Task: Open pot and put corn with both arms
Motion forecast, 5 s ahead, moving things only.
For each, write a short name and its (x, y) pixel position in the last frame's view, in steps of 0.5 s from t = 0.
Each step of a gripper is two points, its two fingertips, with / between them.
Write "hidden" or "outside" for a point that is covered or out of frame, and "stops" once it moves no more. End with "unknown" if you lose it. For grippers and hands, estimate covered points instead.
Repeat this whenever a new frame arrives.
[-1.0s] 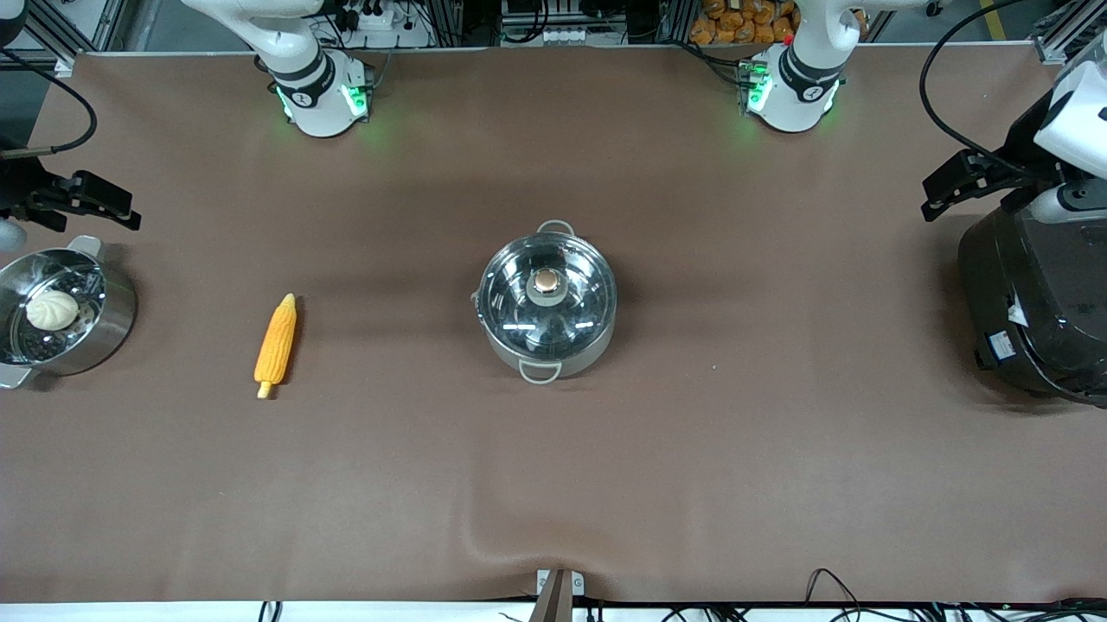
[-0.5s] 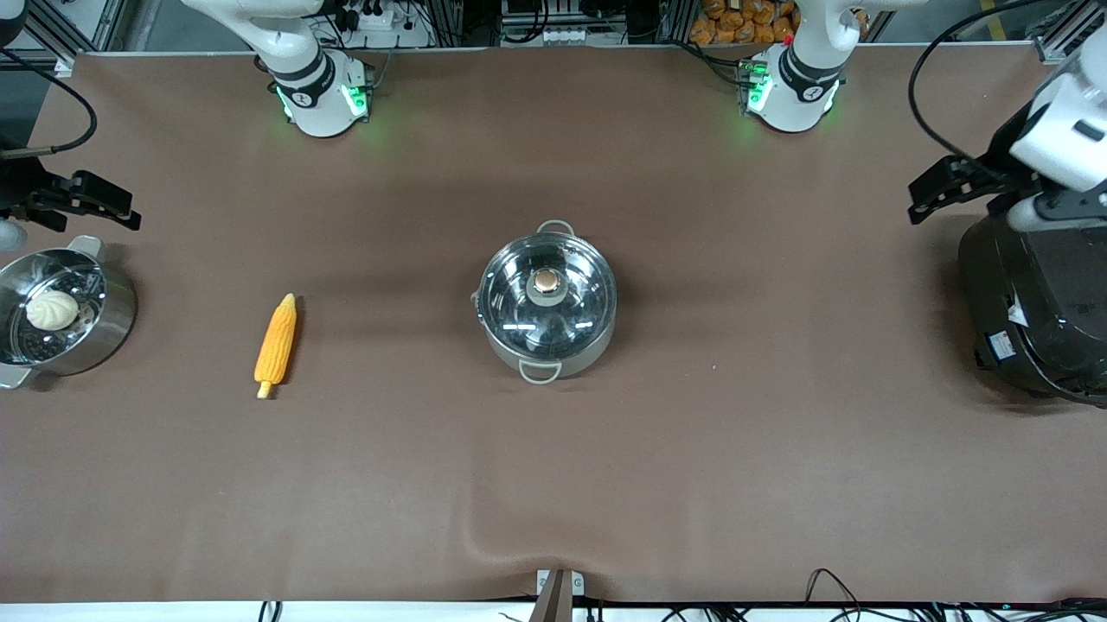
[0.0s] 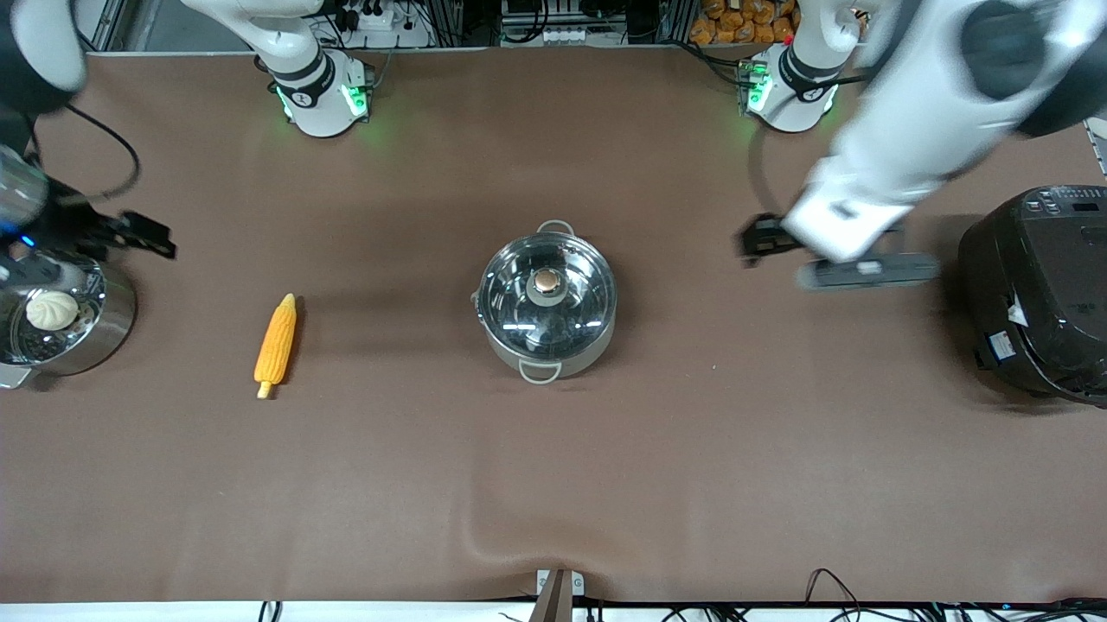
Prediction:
yellow corn cob: (275, 344) (275, 344) (275, 344) (275, 344) (275, 344) (275, 344) (274, 344) (273, 344) (270, 343) (270, 340) (300, 328)
glass pot lid with knob: (547, 294) (547, 294) (547, 294) (547, 294) (547, 294) (547, 294) (547, 294) (547, 294) (547, 294) (553, 292) (621, 293)
robot's left gripper: (754, 262)/(820, 258) (601, 298)/(658, 281) (548, 304)/(597, 283) (530, 304)/(578, 284) (521, 295)/(569, 278) (524, 297)/(569, 280) (533, 297)/(564, 285) (534, 296)/(561, 285) (535, 296)/(560, 286) (538, 293)/(563, 283) (591, 278)/(619, 265)
robot's right gripper: (107, 254)/(170, 252) (185, 307)/(237, 306) (222, 321)/(268, 320) (227, 324)/(273, 323) (234, 333)/(279, 332) (244, 346)/(288, 346) (252, 348)/(288, 347) (262, 349)/(283, 349) (260, 349)/(278, 348) (262, 346)/(279, 345) (275, 338)/(293, 338)

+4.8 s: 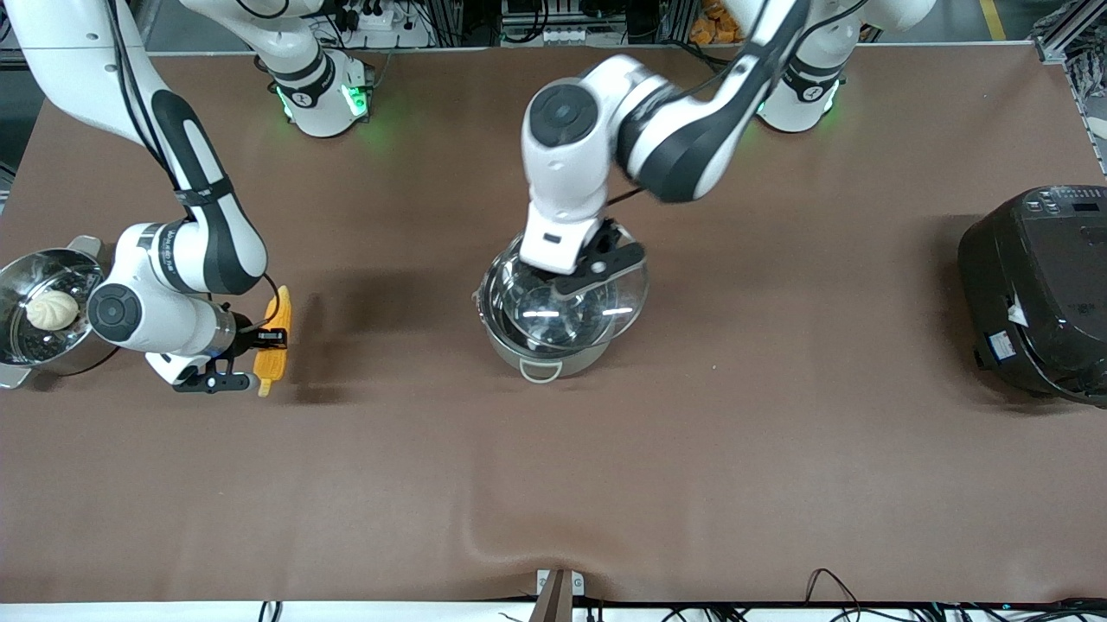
yellow corn cob: (273, 339) (345, 309) (457, 296) (521, 294) (542, 300) (550, 297) stops
glass pot lid with knob: (571, 287) (704, 303) (778, 332) (807, 345) stops
robot's left gripper: (562, 280)/(588, 268) (691, 301)/(721, 289) (814, 346)/(842, 335) (809, 354)/(832, 346) (802, 348)/(824, 341) (806, 369)/(849, 358) (898, 326)/(961, 316) (947, 259)/(1016, 249) (939, 240)/(1010, 232) (920, 238)/(991, 232) (914, 232)/(986, 227)
robot's right gripper: (265, 344)/(282, 343) (334, 316)/(353, 316) (460, 272)/(480, 267) (509, 288)/(528, 283) (527, 297)/(546, 292) (526, 298)/(557, 292) (461, 294)/(513, 292) (296, 327)/(352, 325) (203, 321)/(258, 319) (165, 289)/(226, 278) (115, 252)/(181, 243)

